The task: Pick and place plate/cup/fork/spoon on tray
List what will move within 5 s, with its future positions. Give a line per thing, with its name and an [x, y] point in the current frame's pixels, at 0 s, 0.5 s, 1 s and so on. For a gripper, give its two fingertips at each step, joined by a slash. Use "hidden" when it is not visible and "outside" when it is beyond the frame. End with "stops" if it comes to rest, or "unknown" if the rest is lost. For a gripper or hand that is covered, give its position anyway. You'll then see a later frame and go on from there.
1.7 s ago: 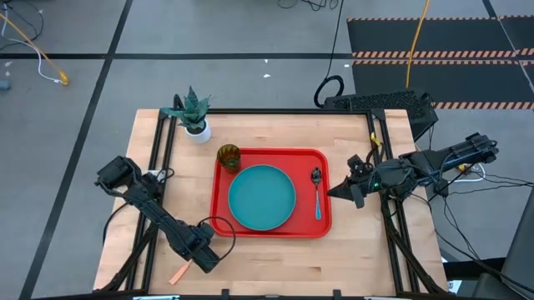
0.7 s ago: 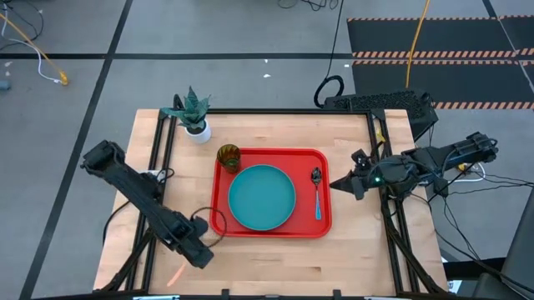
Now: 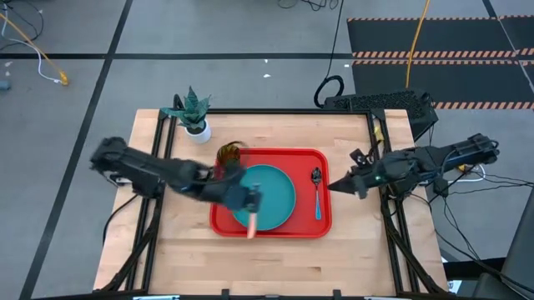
fork with peach handle: [254, 208] [295, 196] [314, 182] [316, 172] [317, 173] [320, 174] [322, 173] [330, 169] [338, 166] [346, 162] [352, 160]
robot's left gripper: [254, 198]/[254, 198] [302, 182]/[302, 182] [310, 169]/[310, 169] [313, 160]/[313, 160] [317, 161]/[317, 161] [319, 161]/[319, 161] [320, 165]/[321, 165] [318, 157]/[320, 158] [339, 143]/[340, 146] [343, 146]/[344, 148] [341, 143]/[345, 149]
robot's right gripper: [328, 189]/[328, 189] [363, 171]/[363, 171] [357, 188]/[357, 188] [326, 189]/[326, 189] [319, 184]/[321, 181] [315, 181]/[317, 177] [318, 184]/[318, 182] [321, 183]/[321, 182] [336, 183]/[334, 183] [344, 180]/[341, 180] [348, 178]/[345, 178]

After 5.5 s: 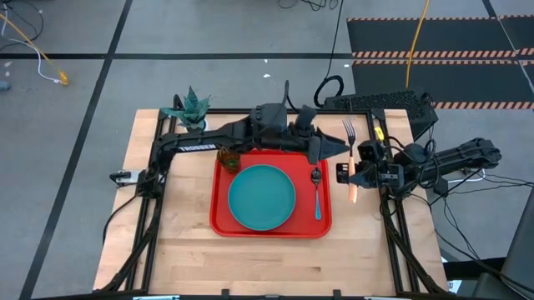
fork with peach handle: [351, 161] [355, 162] [359, 163] [350, 172] [349, 174] [347, 175] [347, 175] [348, 175] [348, 175] [353, 180] [356, 192]
robot's left gripper: [344, 143]/[348, 149] [350, 148]/[353, 154] [349, 149]/[351, 155] [347, 153]/[350, 159] [343, 162]/[347, 167] [343, 157]/[348, 163] [346, 163]/[347, 164] stops
robot's right gripper: [347, 180]/[344, 180] [341, 185]/[338, 185] [355, 184]/[351, 184] [343, 192]/[340, 192] [344, 191]/[341, 191] [341, 192]/[338, 192] stops

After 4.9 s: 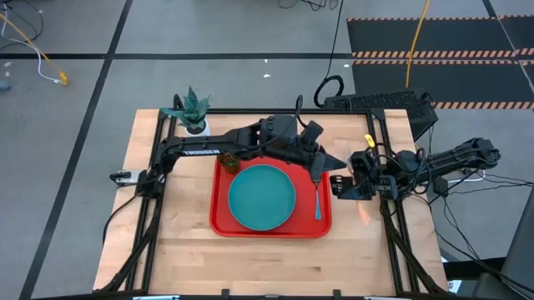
fork with peach handle: [356, 190] [353, 201] [343, 201] [332, 183] [322, 184] [311, 184] [303, 184] [304, 183] [306, 185] stops
robot's left gripper: [345, 166]/[345, 166] [343, 162]/[343, 162] [335, 171]/[335, 171] [295, 133]/[295, 133] [264, 126]/[265, 127] [257, 116]/[257, 117] [253, 122]/[253, 123] [252, 134]/[252, 135] [251, 137]/[251, 138] stops
robot's right gripper: [341, 194]/[339, 194] [332, 199]/[332, 199] [317, 206]/[317, 206] [305, 168]/[305, 168] [290, 171]/[290, 171] [281, 172]/[281, 172] [278, 177]/[278, 177] [281, 167]/[281, 167] [286, 172]/[286, 172] stops

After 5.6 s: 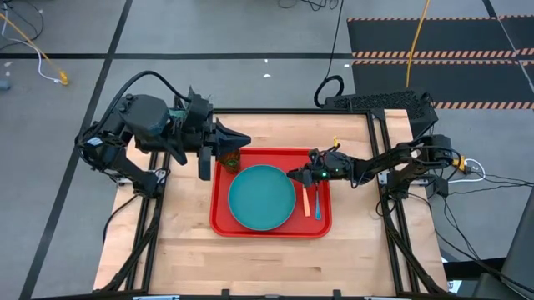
robot's left gripper: [251, 139]/[251, 140] [251, 139]/[251, 140] [251, 139]/[251, 141] [232, 155]/[232, 156] [260, 158]/[261, 159] [275, 108]/[277, 113] [256, 117]/[261, 123] [225, 108]/[228, 115] [210, 105]/[213, 112] [209, 111]/[212, 118] [210, 115]/[214, 121]
robot's right gripper: [286, 174]/[288, 172] [289, 172]/[291, 169] [291, 164]/[292, 161] [307, 181]/[308, 177] [310, 134]/[306, 134] [327, 111]/[322, 111] [307, 169]/[310, 166] [313, 180]/[319, 176] [313, 185]/[319, 182] [310, 177]/[317, 175] [306, 183]/[313, 181]

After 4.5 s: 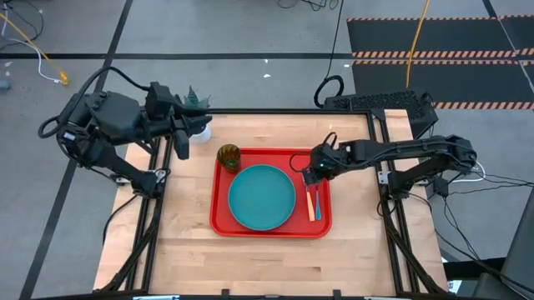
robot's right gripper: [310, 177]/[317, 175] [306, 183]/[313, 181] [303, 182]/[310, 181] [303, 184]/[310, 183] [300, 185]/[308, 185] [301, 184]/[309, 183] [297, 183]/[305, 184] [299, 183]/[306, 183] [302, 182]/[304, 182] [300, 186]/[300, 186] [312, 187]/[312, 187]

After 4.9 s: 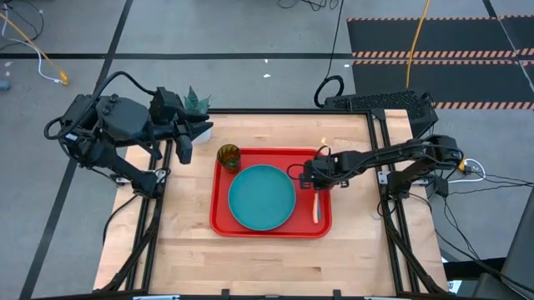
robot's left gripper: [210, 117]/[213, 124] [211, 124]/[214, 131] [210, 130]/[213, 137] [210, 131]/[213, 137] [211, 131]/[214, 137] [211, 133]/[214, 140] [211, 135]/[214, 141] [211, 125]/[214, 130] [213, 125]/[217, 131] [209, 138]/[212, 145] [209, 144]/[211, 152]
robot's right gripper: [315, 187]/[315, 187] [312, 184]/[313, 184] [306, 185]/[315, 186] [300, 189]/[308, 190] [304, 199]/[313, 199] [302, 198]/[309, 199] [288, 211]/[293, 210] [296, 199]/[301, 198] [305, 183]/[311, 182] [306, 194]/[313, 193] [307, 192]/[313, 192]

